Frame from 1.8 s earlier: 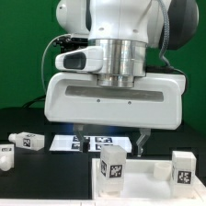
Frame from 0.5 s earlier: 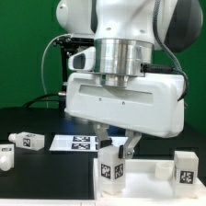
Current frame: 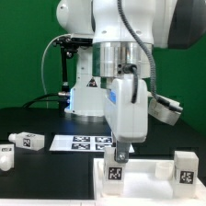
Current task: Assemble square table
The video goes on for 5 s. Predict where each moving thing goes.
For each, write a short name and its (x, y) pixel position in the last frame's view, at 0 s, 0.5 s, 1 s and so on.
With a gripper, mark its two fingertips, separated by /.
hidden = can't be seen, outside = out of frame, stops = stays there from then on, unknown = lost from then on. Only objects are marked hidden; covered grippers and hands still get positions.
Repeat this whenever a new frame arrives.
gripper: (119, 155)/(121, 160) (116, 152)/(134, 162) (107, 153)/(143, 161) (89, 157)/(131, 160) (101, 157)/(120, 159) (106, 158)/(121, 163) (107, 158)/(110, 163) (106, 155)/(117, 164) (98, 158)/(132, 165) (92, 159)/(133, 163) (104, 160)/(121, 163)

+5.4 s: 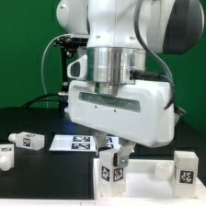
gripper: (106, 160)/(118, 165) (118, 159)/(116, 164) (114, 157)/(122, 167) (104, 157)/(135, 168) (91, 160)/(130, 167) (102, 161)/(118, 166) (103, 161)/(109, 167) (111, 161)/(106, 166) (113, 160)/(104, 166) (131, 131)/(128, 139) (135, 131)/(133, 140)

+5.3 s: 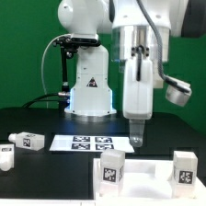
white table leg: (112, 173) (112, 173) (112, 173) (112, 173) (112, 173) (112, 173) (112, 173) (112, 172) (111, 171) (121, 168) (142, 163)
white table leg: (185, 175) (185, 175) (185, 175) (185, 175) (185, 175) (185, 175) (185, 175) (182, 172) (167, 162) (152, 153) (139, 146)
white square tabletop: (143, 184) (143, 184) (143, 184) (143, 184) (143, 184) (143, 184) (143, 184) (139, 182) (122, 177) (110, 173) (113, 172)
gripper: (137, 136)/(137, 144) (138, 140)/(138, 149) (135, 146)/(137, 153) (131, 146)/(135, 152) (128, 158)/(131, 165) (133, 163)/(139, 176) (134, 165)/(139, 176) (135, 170)/(136, 171) (104, 161)/(105, 162) (81, 163)/(83, 164) (71, 171)/(74, 171)

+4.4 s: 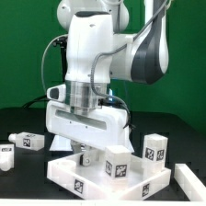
white table leg: (117, 169) (138, 164) (153, 158) (145, 149) (142, 145) (151, 147) (164, 150) (165, 150) stops
white table leg: (154, 154) (141, 147) (125, 141) (95, 140) (85, 143) (93, 145) (107, 148) (108, 149) stops
white square tabletop: (109, 173) (112, 172) (112, 171) (102, 168) (110, 171) (124, 175) (142, 181) (144, 182) (143, 183) stops
gripper: (82, 163)/(84, 164) (69, 170)/(72, 171) (67, 172)/(69, 172) (67, 176)/(69, 175) (119, 189)/(119, 188) (114, 189)/(114, 188) (146, 198)/(145, 197) (148, 200)/(148, 199) (148, 202)/(146, 196) (132, 162)/(141, 156) (114, 158)/(130, 153)

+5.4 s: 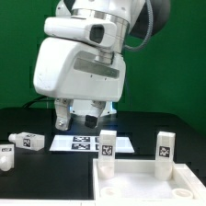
white table leg: (28, 141) (28, 141) (28, 141) (28, 141) (28, 141) (28, 141) (28, 141) (28, 141) (29, 140) (44, 140) (60, 139)
gripper: (66, 129)/(88, 127) (58, 132)/(80, 129) (36, 130)/(59, 125) (32, 135)/(55, 129) (24, 136)/(47, 129) (25, 136)/(47, 129) (25, 136)/(47, 129) (25, 142)/(45, 134) (25, 143)/(41, 137) (35, 140)/(45, 138) (59, 139)/(72, 140)

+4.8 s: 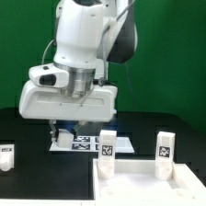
white table leg: (65, 138) (52, 141) (41, 141) (48, 144) (50, 146) stops
gripper: (55, 137)/(67, 137) (47, 139)/(59, 141) (34, 140)/(45, 141) (42, 143)/(54, 145) (40, 143)/(62, 146) (35, 134)/(65, 135) (37, 133)/(66, 133) (30, 140)/(60, 140) (33, 133)/(63, 133) (30, 136)/(60, 136) (37, 144)/(65, 146)

